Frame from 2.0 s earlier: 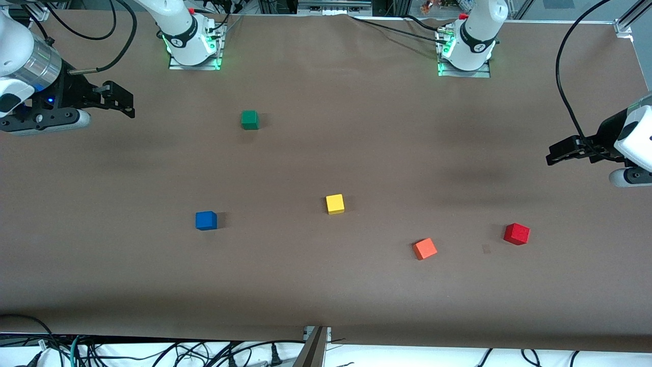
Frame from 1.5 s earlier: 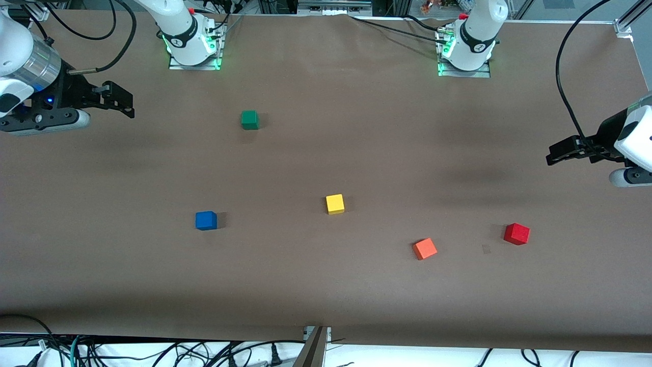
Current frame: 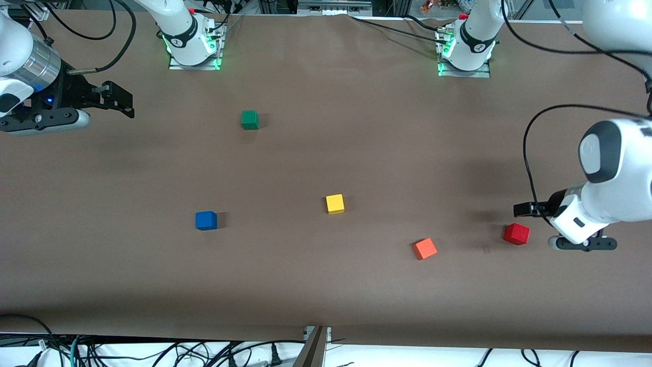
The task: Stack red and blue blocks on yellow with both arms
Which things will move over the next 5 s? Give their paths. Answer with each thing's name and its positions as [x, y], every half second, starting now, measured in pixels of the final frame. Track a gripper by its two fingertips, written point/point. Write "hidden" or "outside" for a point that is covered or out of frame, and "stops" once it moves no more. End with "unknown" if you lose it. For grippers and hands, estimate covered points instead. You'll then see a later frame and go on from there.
red block: [517, 234] [516, 234] [516, 234] [515, 234] [514, 235] [505, 239] [455, 236] [390, 217] hidden hidden hidden
robot's left gripper: [516, 213]/[549, 214] [515, 225]/[545, 232] [503, 227]/[531, 236] [503, 227]/[530, 238] [507, 229]/[527, 237] [503, 234]/[519, 240] [447, 231]/[465, 235] [379, 213]/[396, 212] [344, 202]/[361, 199] [328, 199]/[344, 196] [327, 197]/[342, 194]
robot's right gripper: [91, 120]/[131, 115] [90, 120]/[131, 115] [90, 120]/[131, 115] [90, 120]/[131, 115] [90, 120]/[131, 115] [90, 120]/[130, 115] [90, 121]/[131, 116] [92, 130]/[133, 124] [121, 153]/[158, 148] [133, 166]/[168, 161] [169, 203]/[199, 199]

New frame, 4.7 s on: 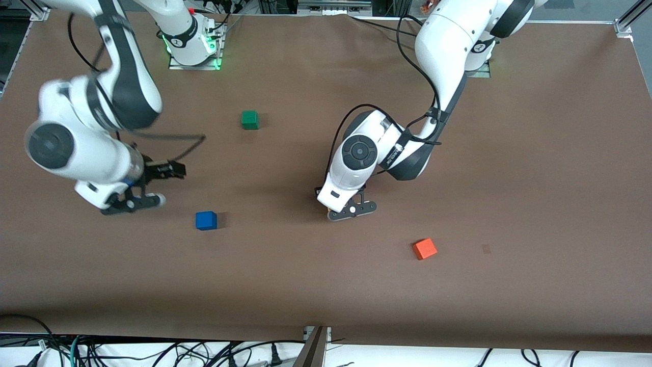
blue block: [206, 220] [206, 220] [206, 220] [204, 221] [212, 220] [279, 196] [314, 191] [333, 193] stops
robot's left gripper: [327, 198]/[343, 195] [326, 198]/[342, 195] [323, 204]/[349, 199] [358, 218]/[388, 213] [460, 230]/[494, 225] [509, 216]/[546, 208] [532, 201]/[570, 192] [531, 190]/[570, 183] [550, 168]/[589, 162] [543, 152]/[582, 150] [538, 152]/[576, 150]
robot's right gripper: [147, 181]/[180, 176] [176, 213]/[205, 209] [182, 222]/[209, 219] [191, 222]/[210, 220] [199, 222]/[215, 221] [268, 193]/[286, 194] [314, 181]/[331, 182] [325, 192]/[342, 193] stops

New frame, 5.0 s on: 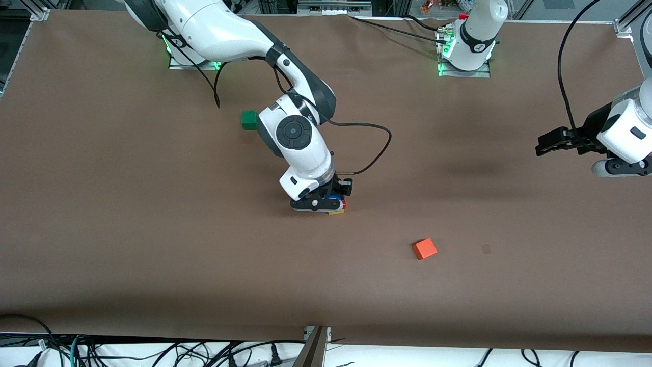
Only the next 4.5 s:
robot's right gripper: [324, 197]/[341, 197] [321, 196]/[343, 197] [314, 196]/[344, 198] [266, 202]/[298, 205] [203, 174]/[240, 176] [143, 129]/[180, 129] [128, 119]/[165, 119] [106, 125]/[143, 123] [103, 126]/[141, 123] [98, 127]/[137, 124]

